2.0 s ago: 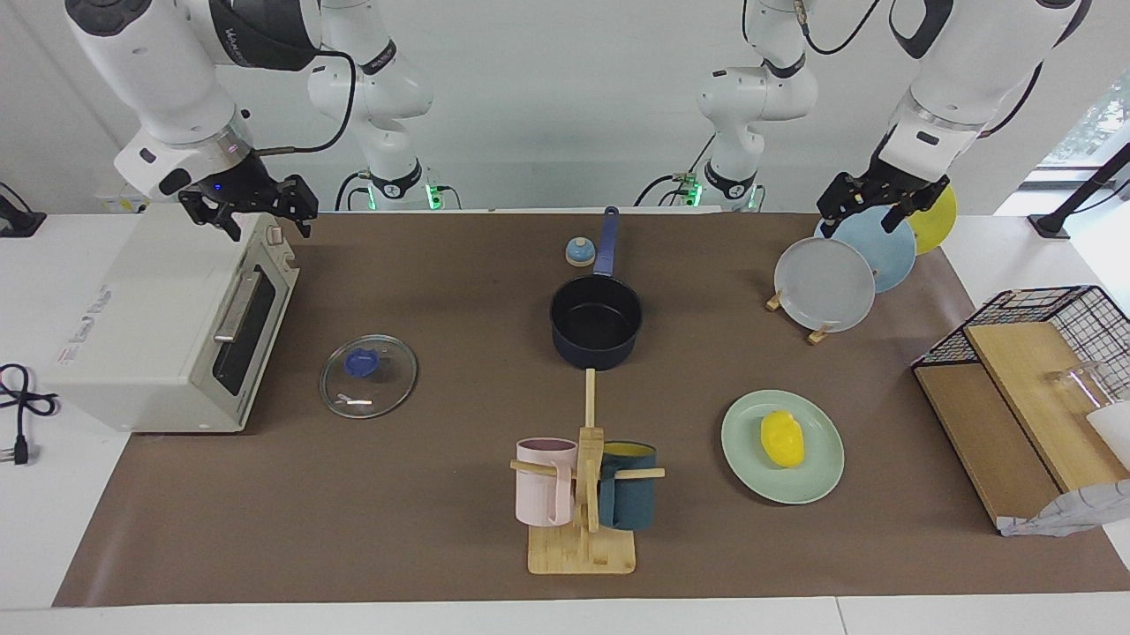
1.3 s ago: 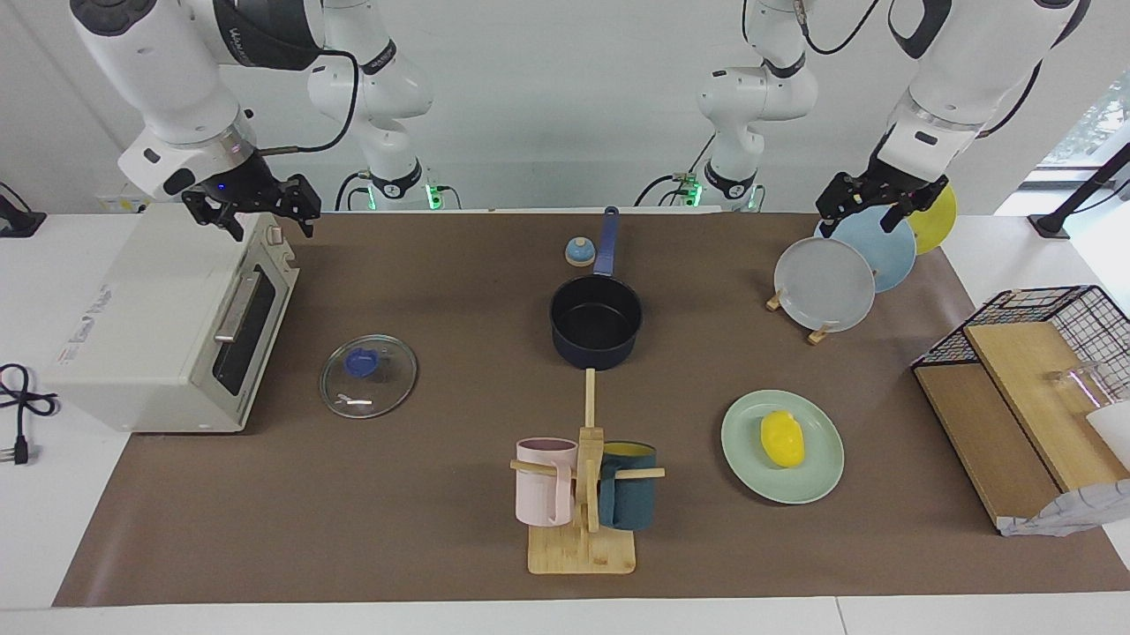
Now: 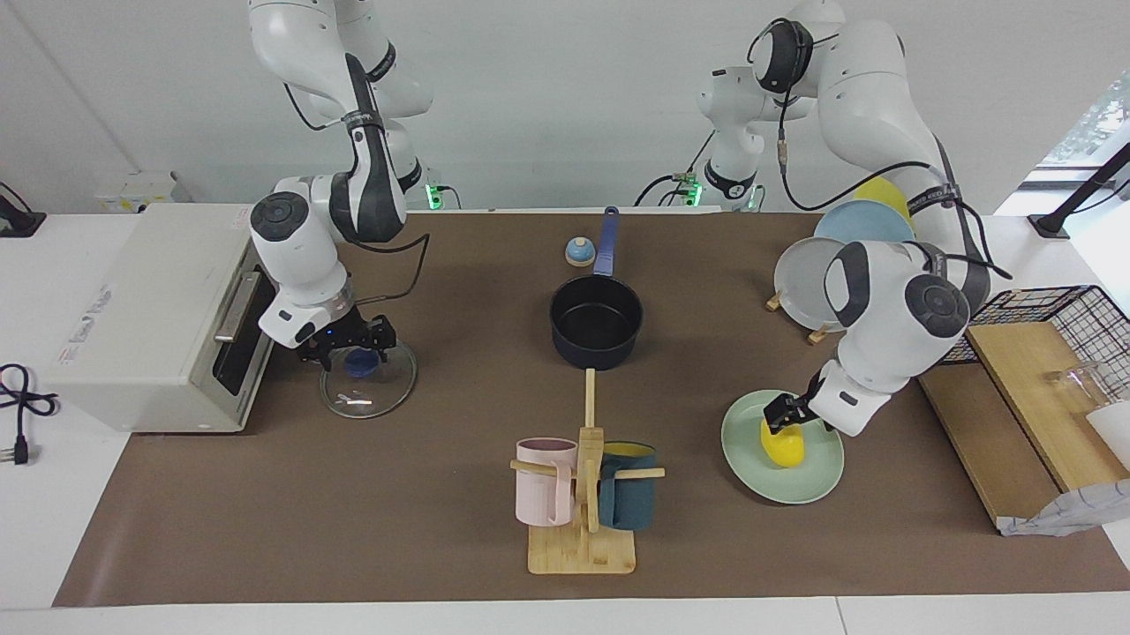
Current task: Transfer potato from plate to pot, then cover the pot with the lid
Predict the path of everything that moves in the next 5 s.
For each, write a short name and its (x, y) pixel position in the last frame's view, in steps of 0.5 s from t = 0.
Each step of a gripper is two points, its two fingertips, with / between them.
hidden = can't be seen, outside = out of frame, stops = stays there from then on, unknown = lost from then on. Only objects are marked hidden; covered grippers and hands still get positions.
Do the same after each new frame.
yellow potato: (782, 439) (782, 439) (784, 439) (775, 423) (662, 323) (611, 306) (596, 320) stops
glass lid with blue knob: (369, 376) (369, 376) (369, 376) (370, 376) (380, 374) (397, 370) (403, 370) (407, 370) (408, 369) (450, 346) (567, 289)
robot's left gripper: (778, 430)/(828, 426) (772, 446)/(823, 443) (768, 449)/(808, 447) (766, 427)/(801, 426) (635, 298)/(670, 295) (587, 311)/(619, 309) (578, 329)/(607, 326) (575, 330)/(604, 327) (590, 324)/(638, 317) (724, 293)/(781, 289) (820, 300)/(878, 298)
robot's right gripper: (331, 368)/(383, 360) (338, 371)/(387, 363) (341, 371)/(386, 363) (348, 371)/(381, 366) (360, 370)/(395, 363) (383, 362)/(418, 355) (382, 364)/(417, 357) (387, 363)/(422, 356) (386, 363)/(422, 356) (428, 340)/(464, 334) (550, 279)/(585, 278)

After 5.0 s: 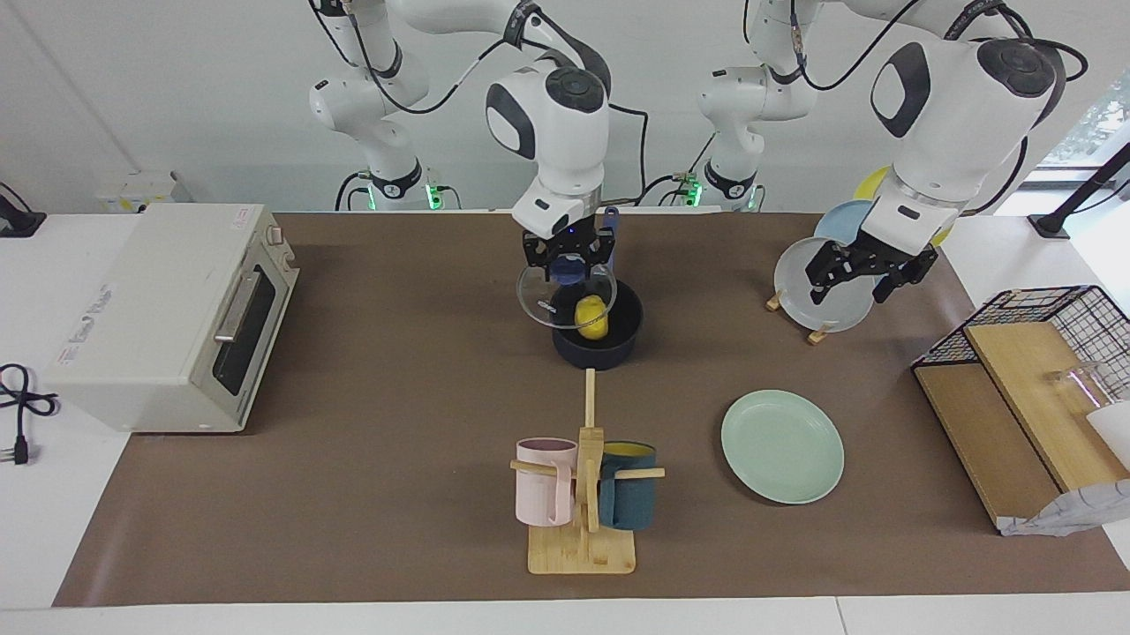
glass lid with blue knob: (567, 289) (582, 298) (590, 302) (595, 303) stops
robot's left gripper: (820, 300)/(877, 298) (824, 278)/(881, 275) (833, 238)/(892, 235) (836, 243)/(895, 240) (836, 241)/(896, 239) (836, 241)/(896, 238) (834, 238)/(893, 236) stops
robot's right gripper: (548, 280)/(583, 278) (566, 292)/(600, 289) (575, 297)/(608, 294) (578, 297)/(611, 295) (585, 301)/(618, 298) (582, 304)/(615, 301) (570, 303)/(617, 299) (532, 277)/(585, 279) (420, 270)/(479, 270) (288, 219)/(354, 219) (263, 225)/(330, 226)

